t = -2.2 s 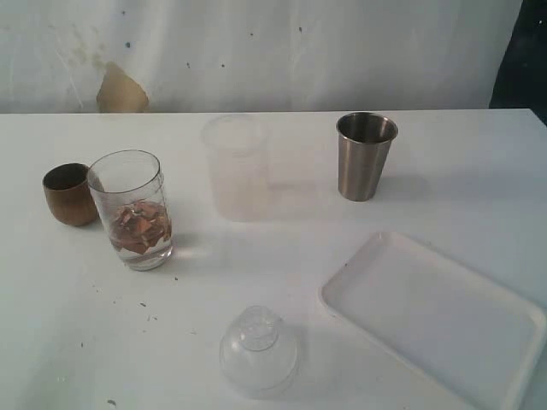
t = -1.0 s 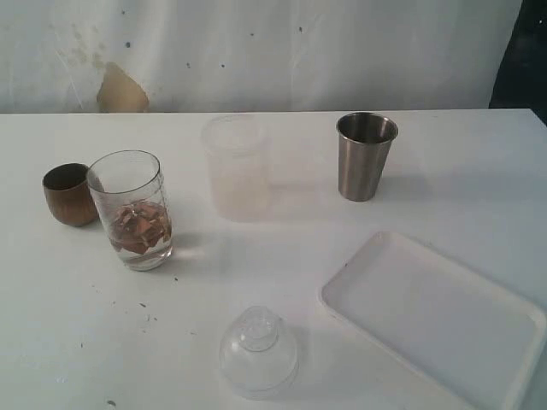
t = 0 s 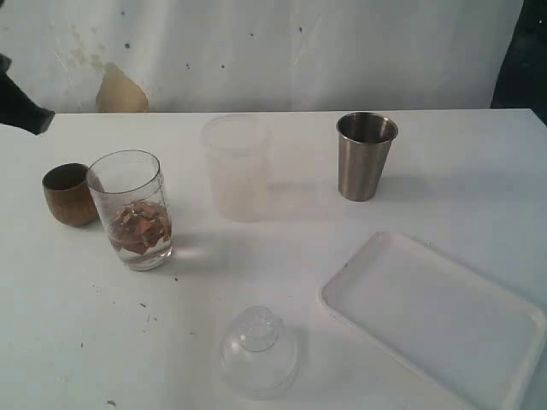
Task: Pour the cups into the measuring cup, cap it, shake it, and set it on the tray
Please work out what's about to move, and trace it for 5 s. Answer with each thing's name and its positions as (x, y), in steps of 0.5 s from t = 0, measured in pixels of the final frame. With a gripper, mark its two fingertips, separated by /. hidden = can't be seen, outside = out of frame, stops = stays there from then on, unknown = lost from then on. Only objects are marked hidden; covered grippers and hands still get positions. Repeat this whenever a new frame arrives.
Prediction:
clear domed shaker lid: (259, 353) (259, 353) (259, 353) (258, 352) (245, 329) (211, 242) (138, 149) (99, 151) (121, 159) (125, 158) (126, 159)
robot's left gripper: outside (191, 287)/(195, 294) (216, 332)/(263, 384) (223, 342)/(262, 397) (220, 360)/(242, 394) (196, 286)/(213, 323) (91, 143)/(122, 165) (77, 161)/(112, 172) (96, 175)/(129, 184) (107, 176)/(140, 184) (110, 191)/(142, 198)

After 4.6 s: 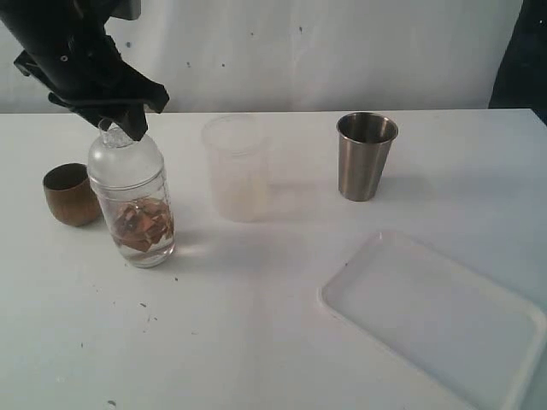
clear domed shaker lid: (126, 158) (127, 159) (127, 159) (120, 165) (113, 171) (112, 171) (112, 172) (108, 173) stops
clear measuring cup with brown pieces: (135, 213) (136, 214) (136, 213) (129, 219) (123, 225) (122, 227) stops
robot's left gripper: (108, 176)/(141, 184) (109, 193)/(142, 200) (111, 197)/(146, 204) (77, 194)/(127, 205) (80, 186)/(131, 196) (83, 187)/(119, 194) (86, 197)/(121, 204) (67, 210)/(129, 222) (20, 217)/(88, 211) (22, 272)/(85, 277) (64, 280)/(123, 289)

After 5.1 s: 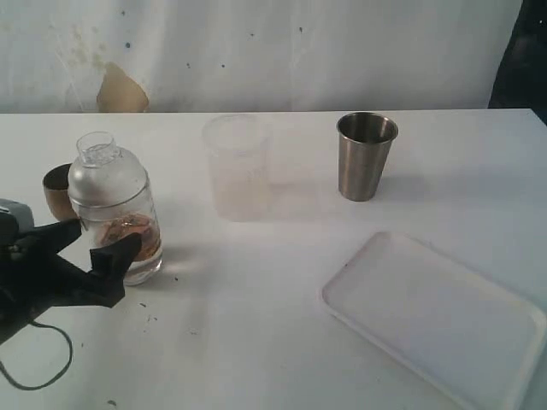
clear domed shaker lid: (108, 172) (126, 163) (128, 148) (128, 148) (126, 130) (125, 116) (123, 117) (94, 110) (91, 101) (94, 87) (125, 51)
clear measuring cup with brown pieces: (119, 230) (136, 220) (137, 202) (137, 202) (135, 188) (135, 180) (132, 190) (104, 185) (101, 179) (102, 166) (119, 131)
robot's left gripper: (73, 274)/(130, 283) (95, 264)/(149, 276) (97, 239)/(154, 248) (108, 235)/(172, 244) (111, 229)/(165, 235) (125, 190)/(179, 213) (84, 212)/(145, 220) (99, 212)/(158, 228) (124, 196)/(179, 224) (89, 196)/(151, 210) (107, 150)/(165, 178)

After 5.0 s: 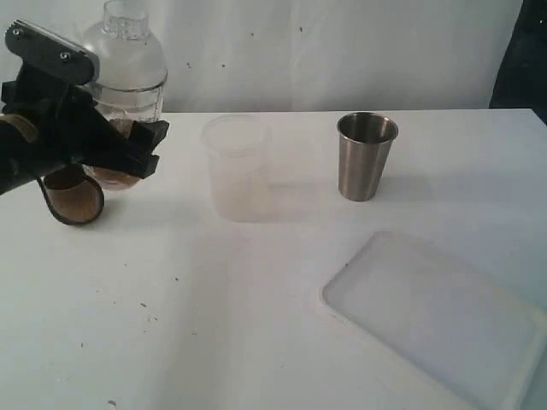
clear domed shaker lid: (125, 51) (141, 68) (158, 84) (172, 96) (178, 92) (186, 100) (193, 99) (197, 80) (199, 79) (202, 73) (204, 73)
clear measuring cup with brown pieces: (119, 131) (115, 125) (112, 119) (111, 110) (118, 91) (128, 88) (136, 78) (137, 51) (144, 39) (154, 30) (164, 25)
robot's left gripper: (107, 150)/(165, 178) (133, 137)/(176, 176) (121, 140)/(149, 186) (120, 132)/(133, 185) (125, 111)/(131, 165) (137, 109)/(131, 162) (141, 98)/(129, 150) (147, 69)/(127, 119) (161, 65)/(135, 112) (169, 50)/(140, 95) (177, 49)/(144, 90)

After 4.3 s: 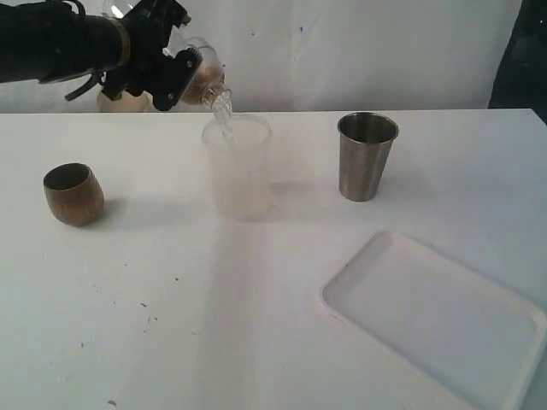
clear domed shaker lid: (201, 73) (203, 73) (206, 73) (213, 72) (223, 68) (222, 64) (222, 62) (222, 61) (224, 55) (217, 13) hidden
clear measuring cup with brown pieces: (150, 32) (160, 27) (170, 22) (182, 18) (198, 13) (197, 11) (197, 10) (197, 9) (195, 7) (165, 11) (136, 35)
robot's left gripper: (164, 54)/(138, 101) (174, 48)/(143, 92) (184, 47)/(150, 87) (198, 45)/(161, 81) (211, 40)/(174, 76) (211, 36)/(173, 71) (212, 36)/(174, 71) (211, 36)/(174, 71) (210, 33)/(175, 72) (185, 25)/(184, 84) (146, 51)/(197, 53)

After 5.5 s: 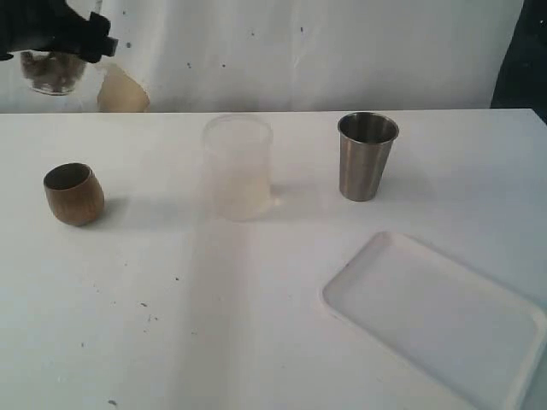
clear domed shaker lid: hidden hidden hidden (306, 126) (323, 79) (372, 107) (409, 162) (418, 186) (422, 209) (419, 205) (419, 204)
clear measuring cup with brown pieces: (54, 43) (59, 39) (115, 65) (205, 148) (294, 155) (366, 193) (403, 236) (412, 251) (413, 272) (410, 267) (409, 266)
robot's left gripper: (70, 39)/(130, 60) (77, 29)/(139, 46) (139, 85)/(167, 84) (223, 182)/(232, 223) (302, 171)/(352, 218) (346, 186)/(399, 225) (370, 228)/(409, 280) (376, 240)/(415, 287) (371, 245)/(414, 290) (370, 244)/(416, 299) (353, 242)/(402, 292)

